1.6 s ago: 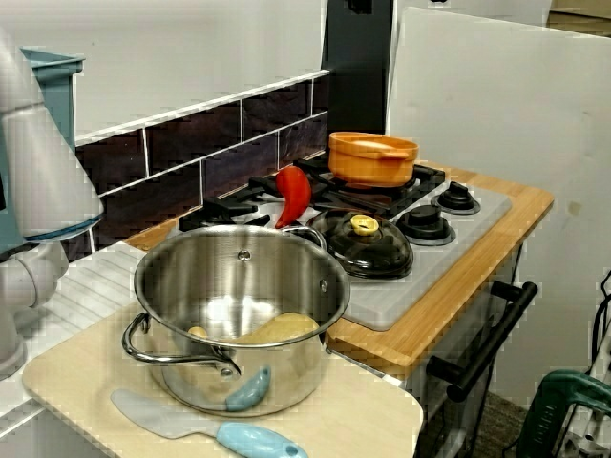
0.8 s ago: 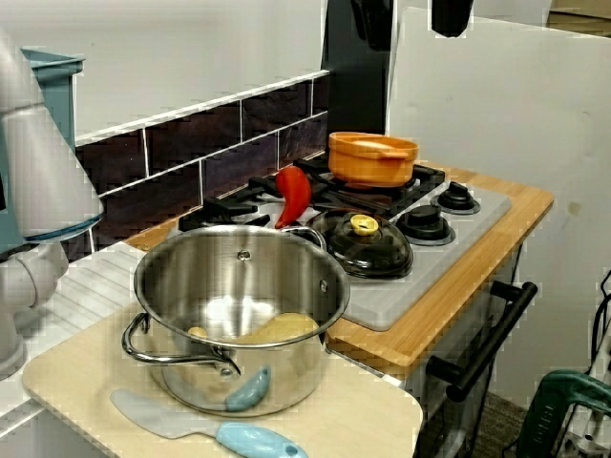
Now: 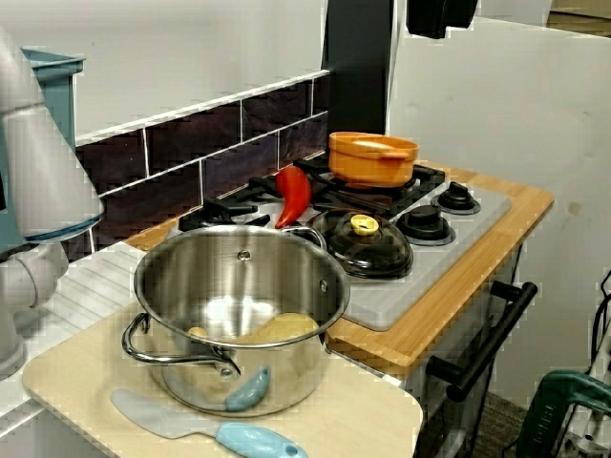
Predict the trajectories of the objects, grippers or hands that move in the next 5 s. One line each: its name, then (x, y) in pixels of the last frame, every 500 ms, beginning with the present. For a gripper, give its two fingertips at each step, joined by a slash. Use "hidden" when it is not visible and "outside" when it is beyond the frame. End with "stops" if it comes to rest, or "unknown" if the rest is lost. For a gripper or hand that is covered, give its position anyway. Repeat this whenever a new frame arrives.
black robot gripper: (428, 37)/(457, 27) (418, 48)/(444, 39) (406, 64)/(430, 56) (393, 88)/(415, 81) (383, 106)/(405, 100) (381, 114)/(400, 107) (380, 120)/(396, 113) (378, 126)/(398, 120) (377, 132)/(400, 126) (380, 138)/(402, 134) (381, 142)/(403, 138)

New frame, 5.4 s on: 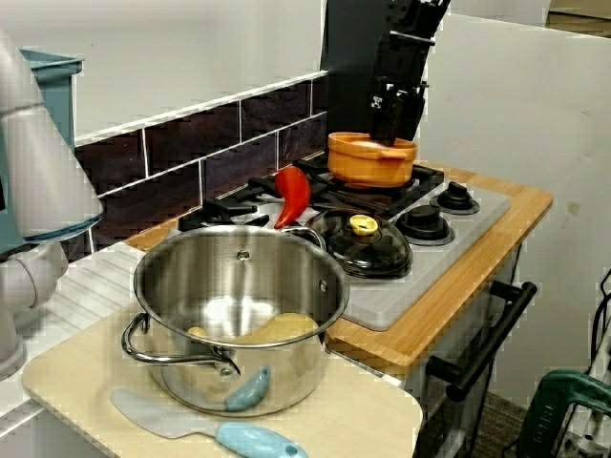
orange pot: (372, 159) (371, 158) (370, 157) (370, 157) (372, 157) (373, 156) (372, 145) (371, 146) (370, 148) (371, 154) (372, 159)
black robot gripper: (383, 145)/(403, 140) (384, 147)/(395, 144) (380, 146)/(394, 143) (374, 144)/(395, 140) (373, 145)/(394, 140) (372, 147)/(393, 141) (371, 152)/(393, 146) (370, 151)/(394, 145) (368, 144)/(394, 138) (363, 129)/(392, 122) (358, 114)/(390, 107)

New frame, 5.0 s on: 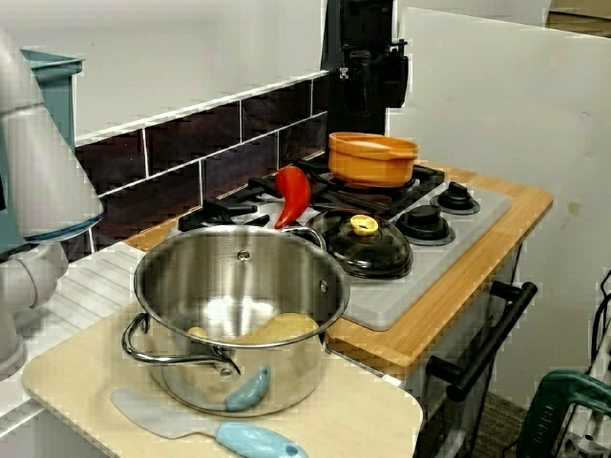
black robot gripper: (358, 114)/(390, 107) (352, 89)/(388, 83) (358, 68)/(394, 62) (338, 80)/(373, 74) (317, 93)/(352, 86) (316, 106)/(350, 97) (328, 118)/(361, 107) (337, 131)/(370, 118) (336, 144)/(368, 128) (335, 157)/(367, 139) (335, 165)/(365, 146)

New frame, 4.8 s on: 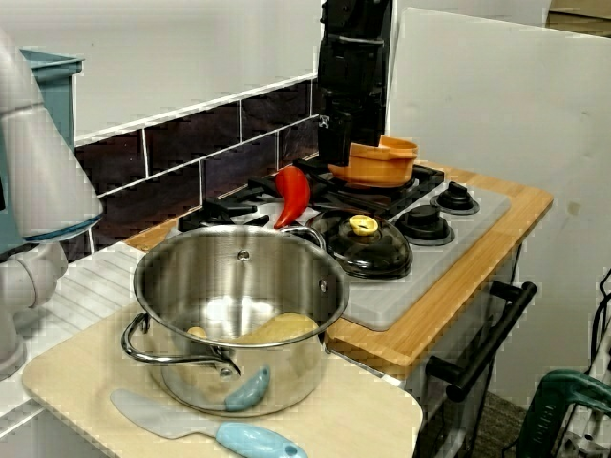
orange pot: (372, 159) (372, 160) (372, 160) (372, 160) (373, 158) (374, 155) (376, 153) (381, 153) (387, 154) stops
black robot gripper: (334, 165)/(366, 145) (337, 165)/(363, 147) (341, 164)/(360, 148) (344, 164)/(358, 150) (344, 164)/(356, 150) (343, 165)/(354, 151) (346, 165)/(356, 151) (351, 165)/(363, 151) (352, 170)/(369, 150) (351, 175)/(374, 149) (344, 179)/(376, 149)

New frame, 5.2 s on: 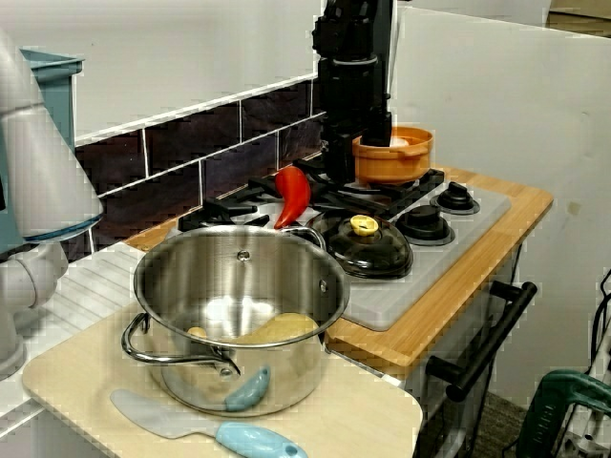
orange pot: (391, 155) (391, 155) (390, 156) (390, 156) (390, 156) (388, 155) (380, 147) (372, 139) (372, 141) (375, 145) (376, 148)
black robot gripper: (341, 181)/(376, 149) (348, 178)/(373, 152) (355, 176)/(369, 155) (358, 175)/(368, 156) (358, 175)/(368, 156) (356, 173)/(366, 155) (349, 164)/(359, 146) (341, 155)/(352, 138) (342, 156)/(353, 139) (345, 160)/(356, 143) (344, 164)/(359, 145)

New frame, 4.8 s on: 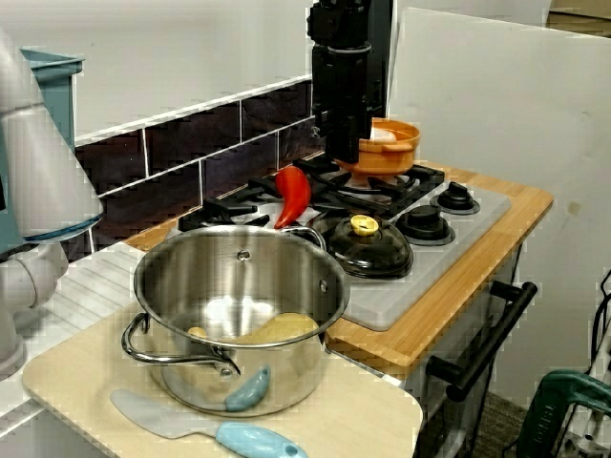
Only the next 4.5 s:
black robot gripper: (347, 162)/(357, 145) (340, 166)/(361, 146) (334, 170)/(366, 147) (326, 166)/(360, 145) (341, 147)/(373, 128) (361, 125)/(392, 109) (381, 103)/(411, 89) (383, 108)/(412, 95) (384, 113)/(413, 101) (386, 117)/(413, 107)

